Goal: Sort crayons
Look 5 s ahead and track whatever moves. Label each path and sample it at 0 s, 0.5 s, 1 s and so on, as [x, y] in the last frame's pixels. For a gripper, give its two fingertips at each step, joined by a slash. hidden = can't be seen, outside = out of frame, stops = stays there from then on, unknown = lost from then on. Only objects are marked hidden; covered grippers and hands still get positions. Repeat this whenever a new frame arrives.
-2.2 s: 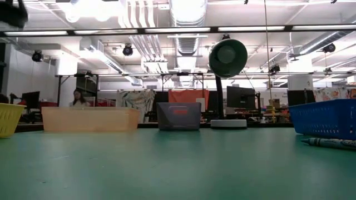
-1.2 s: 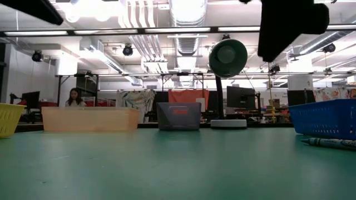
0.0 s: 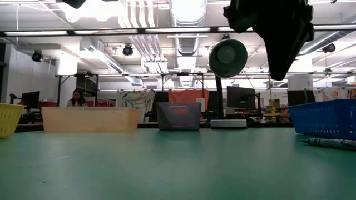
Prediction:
robot's right gripper: [277, 79]/[280, 80] [302, 74]/[304, 77] outside outside outside outside outside outside outside [242, 43]/[242, 43] outside

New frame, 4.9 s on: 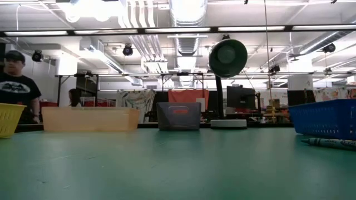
yellow-green crayon: hidden hidden hidden hidden [120, 65] [110, 91] hidden hidden hidden hidden hidden
robot's left gripper: outside outside outside outside [133, 28]/[133, 28] [117, 86]/[117, 86] [111, 105]/[112, 105] [110, 111]/[111, 112] [119, 95]/[120, 96] [142, 47]/[143, 46] [144, 6]/[144, 3]

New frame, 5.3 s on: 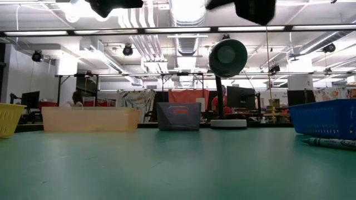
teal crayon: [334, 143] [334, 143] [334, 143] [334, 143] [334, 143] [334, 144] [333, 143] [253, 74] [174, 4] hidden hidden
robot's left gripper: [141, 4]/[140, 1] [135, 3]/outside [135, 4]/[133, 1] [135, 4]/[133, 1] [135, 4]/[133, 1] [135, 4]/[133, 1] [135, 4]/[133, 1] outside outside outside outside
robot's right gripper: outside/[207, 4] [237, 61]/[242, 68] [285, 109]/[288, 109] [312, 132]/[312, 129] [315, 139]/[314, 135] [315, 149]/[313, 145] [309, 151]/[308, 150] [251, 111]/[251, 111] outside outside outside

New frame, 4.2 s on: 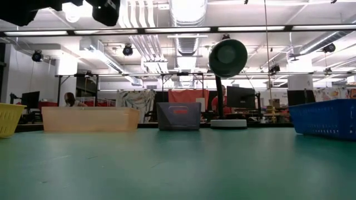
teal crayon: hidden hidden hidden hidden [93, 31] [18, 64] hidden hidden hidden hidden hidden
robot's left gripper: outside outside outside outside [98, 43]/[98, 42] outside outside outside [73, 38]/[71, 36] [119, 7]/[117, 6] [136, 1]/outside
robot's right gripper: outside outside outside outside outside outside outside outside outside [238, 8]/[238, 18] [331, 40]/[331, 45]

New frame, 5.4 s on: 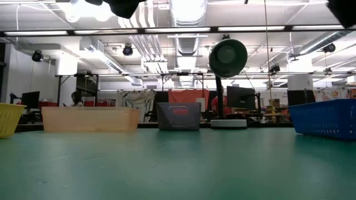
brownish crayon: hidden hidden hidden hidden hidden hidden hidden [153, 36] [146, 28] [125, 34] [120, 59]
robot's right gripper: outside outside outside outside outside outside [220, 67]/[220, 67] [156, 42]/[156, 42] [151, 29]/[151, 29] [126, 38]/[126, 38] [122, 62]/[122, 62]

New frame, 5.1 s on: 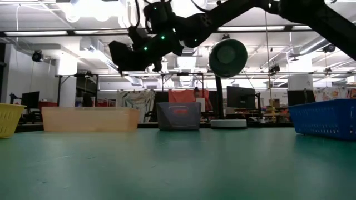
robot's left gripper: outside outside outside outside outside outside outside [71, 0]/outside [74, 11]/[72, 9] [78, 22]/[77, 20] [84, 28]/[82, 26]
robot's right gripper: [121, 66]/[121, 66] [119, 72]/[123, 72] [111, 50]/[117, 51] [102, 23]/[108, 25] [154, 19]/[156, 22] [203, 14]/[203, 16] [228, 18]/[228, 20] [242, 16]/[242, 18] [261, 19]/[260, 22] [276, 14]/[275, 17] [276, 27]/[275, 29]

